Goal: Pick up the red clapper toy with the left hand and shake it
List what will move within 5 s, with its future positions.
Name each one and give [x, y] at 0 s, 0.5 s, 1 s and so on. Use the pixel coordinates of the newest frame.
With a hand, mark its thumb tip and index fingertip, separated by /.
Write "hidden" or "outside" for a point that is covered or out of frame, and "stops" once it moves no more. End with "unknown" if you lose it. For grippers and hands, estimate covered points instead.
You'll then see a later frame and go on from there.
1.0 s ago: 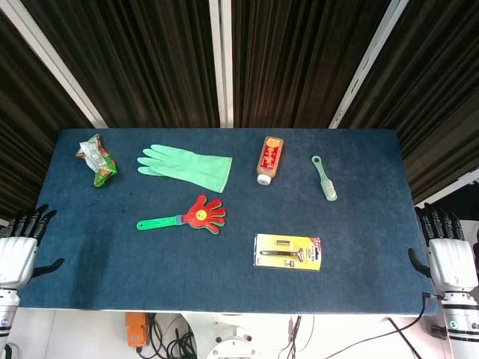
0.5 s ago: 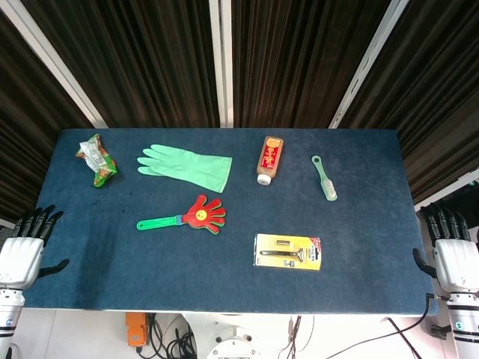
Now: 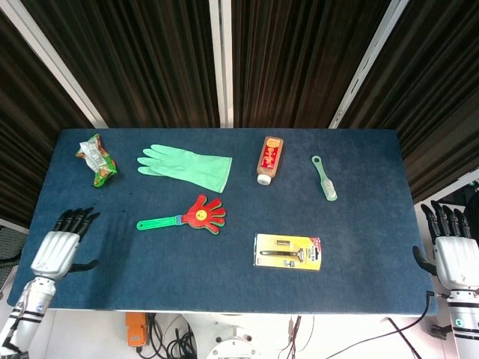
red hand-shaped clapper toy with green handle: [187, 217] [187, 217] [187, 217] [187, 217] [187, 217] [187, 216] [186, 213] [181, 208] [174, 191] [175, 192] [153, 172]
left robot hand: [98, 262]/[100, 213] [138, 245]/[142, 200] [160, 238]/[162, 200] [171, 234]/[172, 203] [178, 230]/[179, 206] [179, 228]/[177, 210] [174, 223]/[171, 211] [168, 220]/[165, 209] [170, 214]/[162, 205] [173, 211]/[161, 206] [157, 195]/[145, 198]
right robot hand: [415, 247]/[422, 205] [422, 245]/[431, 203] [424, 245]/[433, 203] stops

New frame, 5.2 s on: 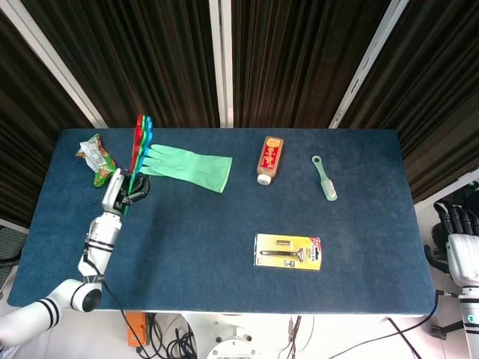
red hand-shaped clapper toy with green handle: [138, 158] [166, 192] [150, 176] [154, 180] [179, 212] [173, 194] [141, 155] [163, 187] [178, 223] [181, 214] [185, 221]
left robot hand: [147, 185]/[135, 193] [154, 204]/[145, 204] [150, 193]/[139, 197] [152, 196]/[141, 200] [160, 218]/[153, 214] [162, 207]/[152, 206] [156, 179]/[142, 188] [161, 202]/[149, 206] [160, 224]/[153, 222] [164, 222]/[159, 209] [171, 222]/[172, 177]

